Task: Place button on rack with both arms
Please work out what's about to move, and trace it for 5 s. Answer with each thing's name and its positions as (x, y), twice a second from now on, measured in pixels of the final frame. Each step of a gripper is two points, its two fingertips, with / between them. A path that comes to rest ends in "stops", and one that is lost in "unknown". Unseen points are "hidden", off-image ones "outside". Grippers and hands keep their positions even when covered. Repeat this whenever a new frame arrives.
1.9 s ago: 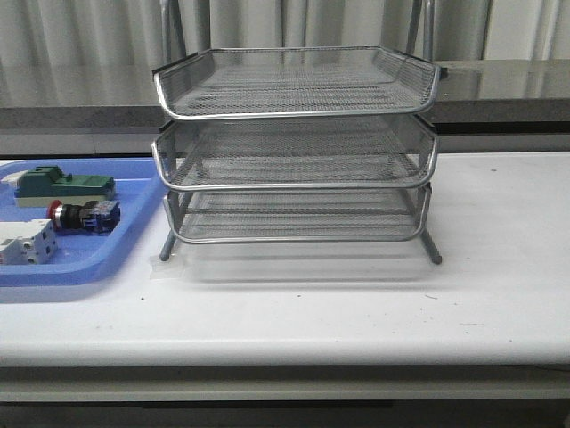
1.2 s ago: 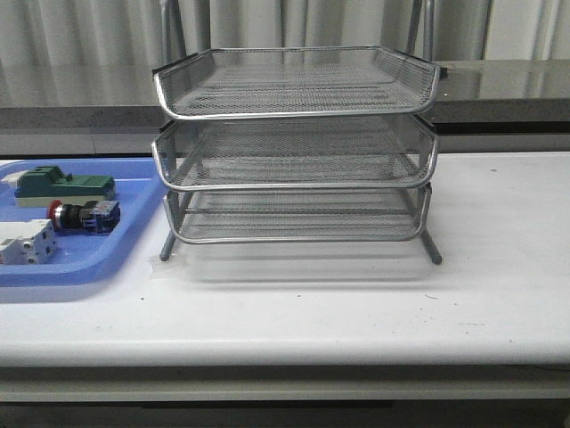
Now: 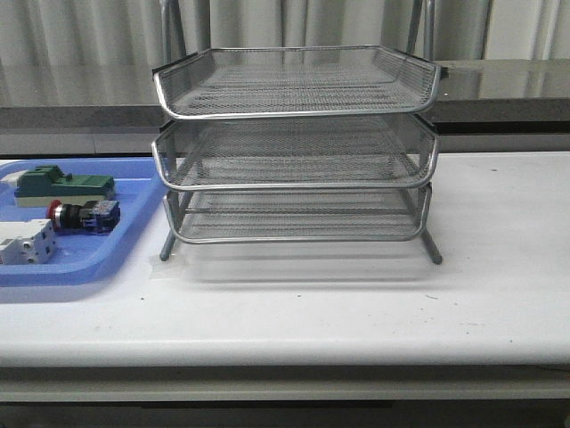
silver mesh sliding tray: (296, 153) (296, 153) (296, 153) (296, 153) (296, 153) (296, 153) (297, 160) (299, 170) (302, 180) (301, 185) (300, 185)
robot's right gripper: outside outside (483, 153)/(531, 187) (424, 151)/(466, 179) (406, 160)/(445, 186) (413, 161)/(441, 179) (421, 168)/(430, 174) (428, 179)/(438, 186) (481, 225)/(493, 233) (475, 224)/(526, 251) (543, 146)/outside

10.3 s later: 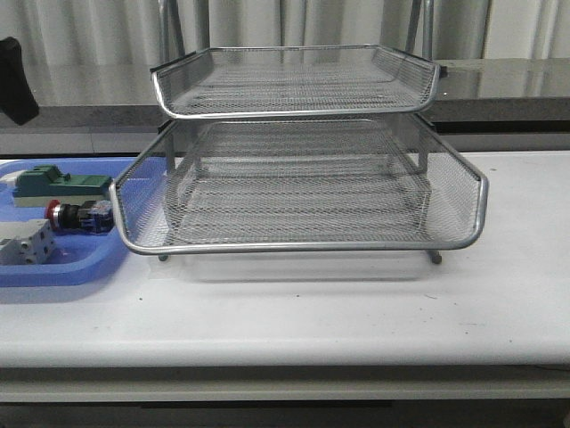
red-capped push button switch: (84, 217) (84, 217) (84, 217) (84, 217) (84, 217) (83, 216) (75, 198) (62, 153) (39, 96) (58, 46) (112, 10)
robot's left gripper: outside/(17, 113) (67, 152)/(77, 171) (85, 187)/(88, 210) (87, 182)/(89, 206) (90, 198)/(91, 223) (92, 212)/(93, 237) (92, 217)/(93, 230) (77, 170)/(80, 181) (53, 95)/(60, 104) outside/(5, 18) (139, 0)/(139, 9)

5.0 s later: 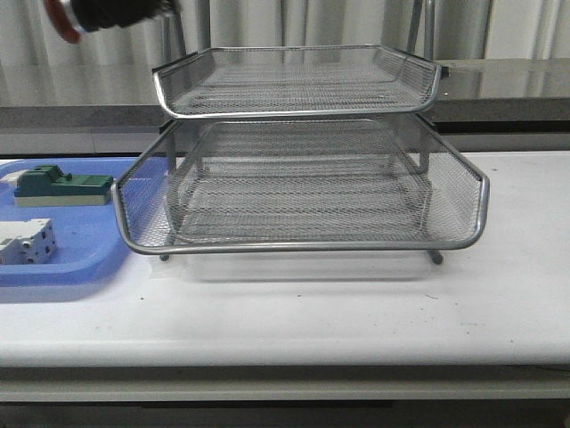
red-capped push button switch: (112, 10) (189, 90) (265, 169) (268, 176) (271, 186) stops
robot's left gripper: (139, 0)/(139, 9) (284, 113)/(289, 130) (290, 166)/(296, 185) (290, 163)/(297, 187) (289, 158)/(298, 188) outside outside outside outside stops

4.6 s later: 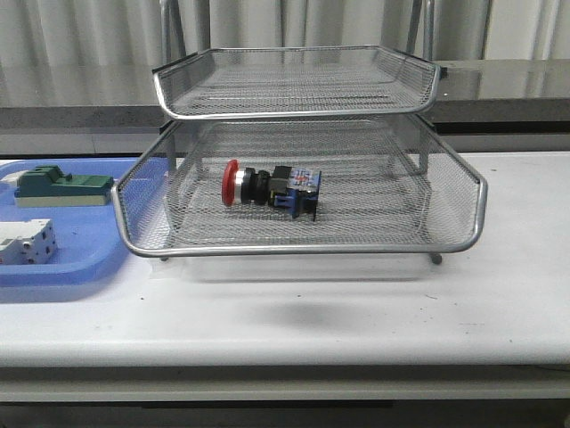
silver mesh sliding tray: (300, 185) (300, 185) (300, 185) (300, 185) (300, 185) (300, 185) (299, 178) (298, 163) (297, 157) stops
red-capped push button switch: (272, 188) (272, 188) (272, 188) (272, 188) (272, 188) (272, 188) (273, 180) (277, 162) (278, 154) stops
robot's right gripper: outside outside outside outside (475, 179)/(475, 179) (329, 298)/(329, 298) (304, 290)/(304, 290) (333, 229)/(333, 229) (336, 208)/(336, 208) (446, 61)/(446, 61) outside

